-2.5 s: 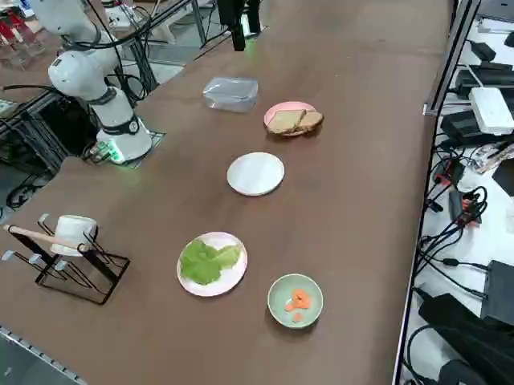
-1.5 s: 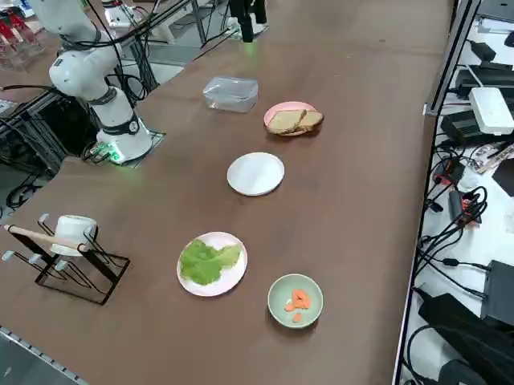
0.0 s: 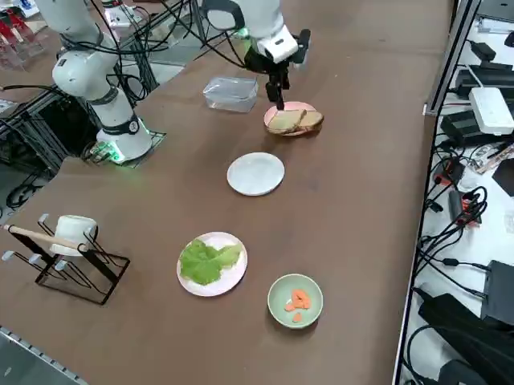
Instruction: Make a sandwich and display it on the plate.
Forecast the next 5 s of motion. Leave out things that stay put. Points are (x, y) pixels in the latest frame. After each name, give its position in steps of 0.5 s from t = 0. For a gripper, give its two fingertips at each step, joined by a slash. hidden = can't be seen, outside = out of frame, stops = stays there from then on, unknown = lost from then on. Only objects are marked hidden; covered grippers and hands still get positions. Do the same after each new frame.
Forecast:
gripper: (281, 109)/(287, 88) (283, 129)/(289, 111) (283, 137)/(288, 119) (281, 140)/(286, 123) (280, 139)/(285, 122) (280, 139)/(286, 122) (282, 137)/(286, 125) (283, 135)/(285, 127) (283, 133)/(284, 130) stops

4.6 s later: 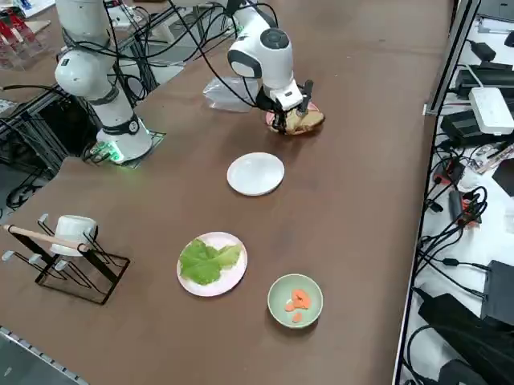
bread slice: (288, 120) (290, 118) (292, 116) (290, 114) (288, 111) (273, 133) (259, 155) (252, 168) (252, 172) stops
gripper: (283, 131)/(283, 130) (285, 129)/(286, 128) (288, 126)/(288, 125) (287, 119)/(287, 118) (279, 119)/(279, 118) (258, 148)/(258, 147) (251, 170)/(251, 169) (250, 175)/(250, 173) (249, 179)/(249, 177) (255, 186)/(255, 168) (258, 186)/(257, 158)

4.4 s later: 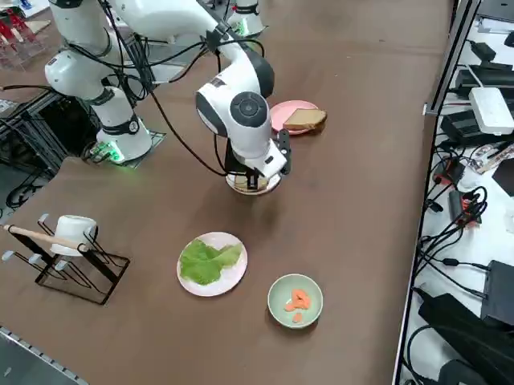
green bowl: (295, 301) (295, 301) (295, 301) (295, 301) (295, 301) (295, 301) (295, 301) (295, 301) (295, 301) (295, 279) (295, 236)
orange carrot pieces: (298, 303) (298, 303) (298, 303) (298, 303) (298, 303) (298, 303) (298, 303) (298, 303) (298, 303) (298, 282) (298, 241)
gripper: (253, 184)/(253, 172) (257, 187)/(257, 159) (258, 190)/(257, 162) (256, 212)/(255, 184) (272, 225)/(268, 199) (292, 256)/(282, 231) (295, 275)/(283, 251) (293, 290)/(281, 266) (289, 292)/(282, 278) (286, 284)/(286, 283) (296, 243)/(295, 242)

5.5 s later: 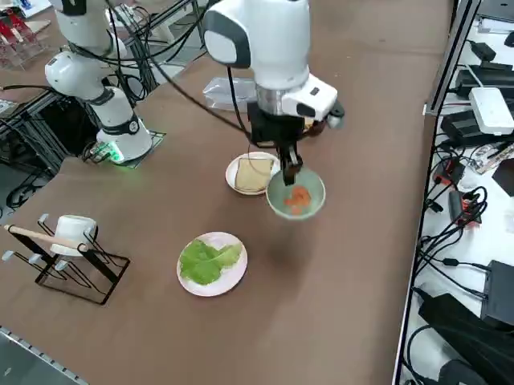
green bowl: (296, 192) (278, 170) (260, 148) (255, 142) (250, 136) (245, 130) (246, 132) (251, 138) (255, 144) stops
orange carrot pieces: (298, 199) (281, 178) (263, 157) hidden hidden hidden hidden hidden hidden hidden hidden
gripper: (287, 181)/(287, 180) (275, 148)/(275, 147) (262, 135)/(262, 134) (258, 129)/(258, 128) (258, 121)/(258, 120) (257, 124)/(257, 124) (258, 122)/(258, 121) (258, 125)/(258, 124) (258, 128)/(258, 127) (256, 130)/(256, 129) (253, 133)/(253, 133)

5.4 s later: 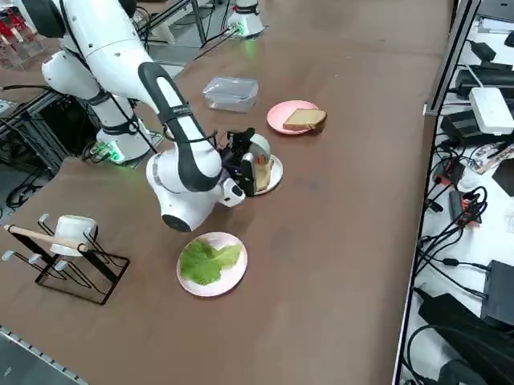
green bowl: (254, 149) (254, 149) (254, 149) (255, 148) (255, 147) (259, 152) (263, 158) (268, 173) (277, 214) (282, 246) (285, 276)
orange carrot pieces: (259, 160) (257, 166) (255, 169) (254, 171) (253, 173) hidden hidden hidden hidden hidden hidden
gripper: (253, 133)/(253, 133) (252, 134)/(252, 133) (248, 135)/(248, 135) (247, 133)/(247, 132) (249, 132)/(249, 132) (254, 132)/(254, 132) (259, 135)/(259, 134) (266, 149)/(266, 148) (277, 191)/(277, 189) (281, 230)/(281, 229) (281, 262)/(281, 261)

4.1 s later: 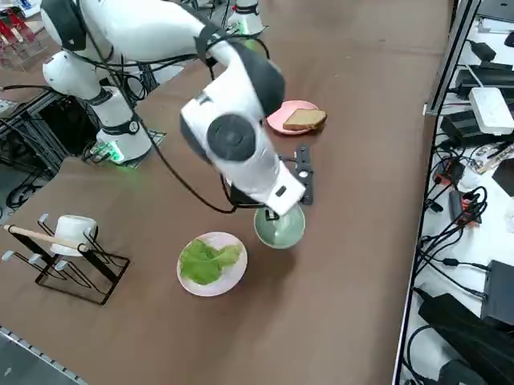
green bowl: (279, 224) (283, 253) (286, 283) (289, 288) (292, 293) stops
gripper: (279, 201)/(279, 200) (281, 240)/(281, 239) (282, 265)/(282, 264) (287, 274)/(286, 273) (290, 282)/(289, 276) (294, 289)/(288, 262) (280, 253)/(272, 222) (242, 240)/(243, 210) (210, 237)/(224, 210) (195, 241)/(218, 219) (198, 252)/(220, 232)

